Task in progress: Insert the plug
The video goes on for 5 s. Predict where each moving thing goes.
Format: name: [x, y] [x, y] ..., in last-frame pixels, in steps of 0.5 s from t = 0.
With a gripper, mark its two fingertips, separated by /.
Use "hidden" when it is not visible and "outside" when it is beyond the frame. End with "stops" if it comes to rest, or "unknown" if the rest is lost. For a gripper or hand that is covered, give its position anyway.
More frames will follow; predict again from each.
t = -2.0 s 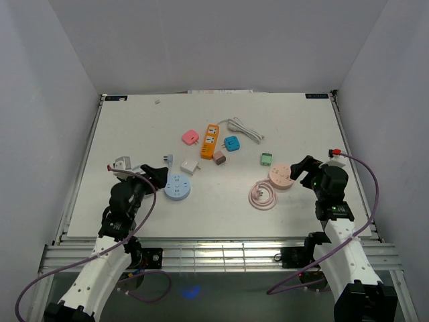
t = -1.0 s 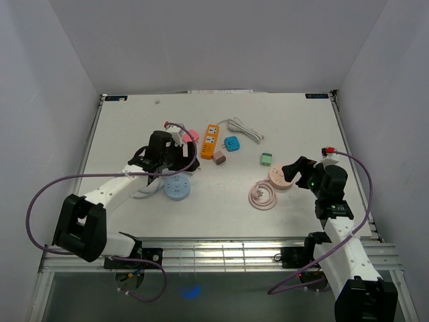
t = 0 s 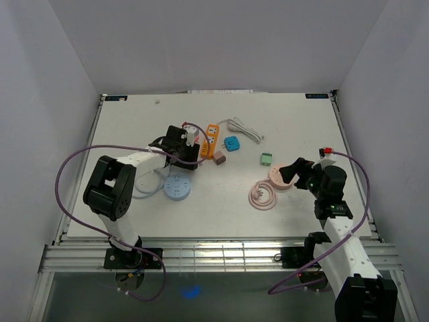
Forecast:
white charger plug: hidden hidden hidden hidden [212, 185] [211, 185] [210, 185] [210, 185] [210, 185] [212, 186] [205, 177]
robot's left gripper: [185, 163]/[197, 166] [200, 155]/[210, 162] [207, 161]/[217, 170] [208, 159]/[217, 168] [208, 158]/[219, 170] [206, 161]/[218, 170] [181, 166]/[201, 167] [166, 169]/[185, 163] [168, 172]/[186, 165] [175, 176]/[191, 169] [189, 173]/[200, 166]
robot's right gripper: [281, 168]/[298, 172] [245, 151]/[259, 150] [219, 149]/[230, 149] [213, 158]/[221, 158] [216, 158]/[216, 158] [223, 169]/[228, 168] [216, 188]/[227, 175] [209, 192]/[216, 174] [209, 192]/[215, 177] [212, 193]/[216, 180] [204, 184]/[208, 170]

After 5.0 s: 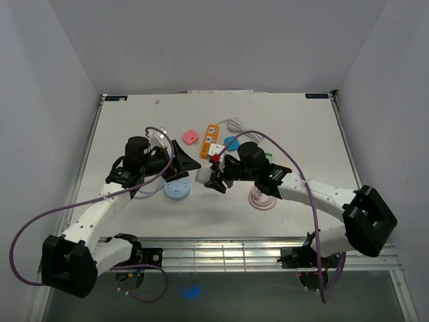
white charger plug: [204, 176] [201, 176] [198, 178] [192, 179] [178, 182] [169, 188] [169, 191] stops
robot's left gripper: [189, 173]/[200, 166] [195, 178]/[203, 171] [199, 176]/[202, 173] [188, 175]/[193, 173] [163, 176]/[170, 174] [161, 182]/[168, 181] [167, 185]/[174, 183] stops
robot's right gripper: [204, 184]/[208, 170] [201, 183]/[204, 168] [200, 186]/[203, 172] [197, 189]/[202, 166] [199, 179]/[208, 160] [202, 174]/[215, 159] [216, 162]/[232, 153] [221, 164]/[237, 155] stops

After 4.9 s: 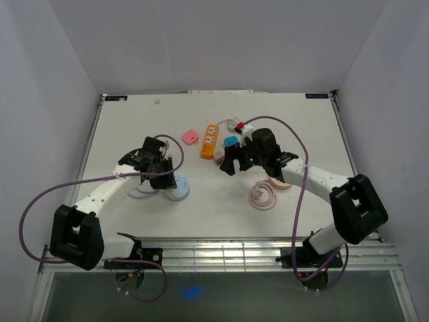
round blue power strip: [178, 187] [178, 187] [178, 187] [178, 187] [180, 188] [183, 197] [186, 198] [188, 200] [188, 201] [188, 201] hidden
robot's left gripper: [168, 187]/[175, 186] [171, 186]/[178, 185] [172, 185]/[179, 185] [172, 185]/[180, 184] [174, 184]/[181, 183] [175, 192]/[182, 190] [175, 195]/[183, 193] [175, 197]/[183, 195] [177, 195]/[184, 193] [177, 195]/[184, 193] [175, 201]/[193, 198]
robot's right gripper: [221, 167]/[236, 158] [221, 167]/[237, 158] [221, 166]/[237, 158] [221, 167]/[237, 158] [221, 167]/[237, 159] [221, 167]/[237, 159] [220, 173]/[233, 166] [218, 175]/[230, 169] stops

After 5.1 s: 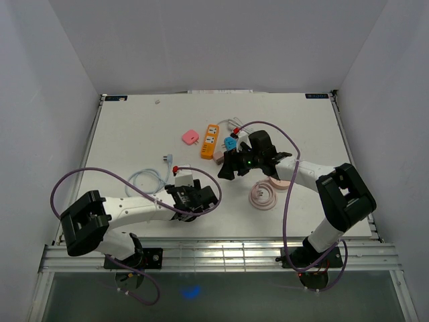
white charger plug: hidden hidden [182, 201] [182, 201] [184, 201] [188, 199] [194, 197] hidden [196, 196] stops
round blue power strip: hidden hidden [183, 195] [183, 195] [186, 195] [194, 193] [202, 193] stops
robot's left gripper: [176, 201]/[194, 197] [176, 196]/[196, 193] [174, 195]/[195, 192] [177, 192]/[191, 190] [182, 193]/[188, 193] [187, 191]/[196, 193] [200, 189]/[206, 195] [195, 183]/[208, 199] [189, 172]/[207, 182] [178, 165]/[196, 166] [176, 164]/[193, 164]
robot's right gripper: [218, 175]/[230, 169] [217, 175]/[229, 169] [214, 173]/[226, 166] [218, 170]/[231, 163] [223, 168]/[236, 162] [226, 166]/[240, 160] [227, 165]/[241, 159] [229, 163]/[243, 158] [222, 161]/[235, 154] [214, 161]/[228, 153] [218, 162]/[225, 157]

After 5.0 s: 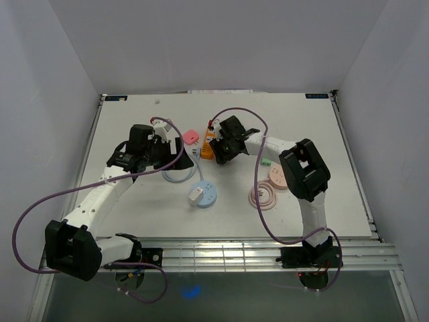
pinkish-brown charger plug: [219, 158] [217, 161] [211, 170] [209, 175] [206, 171] [204, 169] [204, 169] stops
robot's left gripper: [176, 164]/[193, 163] [181, 162]/[196, 164] [191, 157]/[202, 163] [198, 160]/[204, 168] [204, 166]/[207, 177] [205, 168]/[207, 176] [204, 168]/[207, 177] [204, 167]/[207, 177] [204, 169]/[206, 175] [203, 169]/[206, 175] [202, 167]/[208, 171]
robot's right gripper: [218, 162]/[225, 157] [218, 168]/[224, 162] [211, 177]/[213, 169] [211, 182]/[209, 175] [207, 178]/[205, 171] [207, 177]/[204, 170] [207, 176]/[204, 170] [207, 176]/[204, 170] [207, 177]/[204, 171] [208, 177]/[204, 165] [229, 164]/[233, 153]

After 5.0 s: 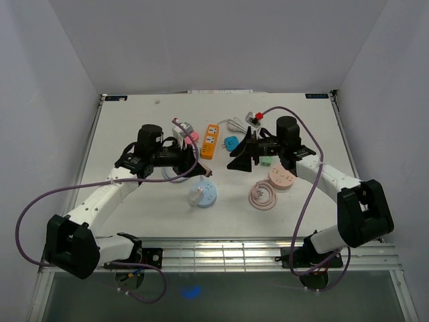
pinkish-brown charger plug: [206, 172] [209, 176] [207, 181] [207, 183] [208, 185] [207, 187] stops
robot's left gripper: [201, 167]/[206, 171] [204, 170]/[211, 175] [201, 176]/[209, 180] [203, 177]/[211, 181] [203, 178]/[212, 183] [202, 180]/[211, 185] [202, 180]/[211, 185] [202, 180]/[211, 184] [202, 180]/[211, 184] [203, 180]/[211, 185] [201, 183]/[210, 188]
robot's right gripper: [226, 166]/[229, 155] [240, 160]/[252, 154] [250, 157]/[264, 154] [252, 157]/[266, 154] [253, 155]/[267, 152] stops

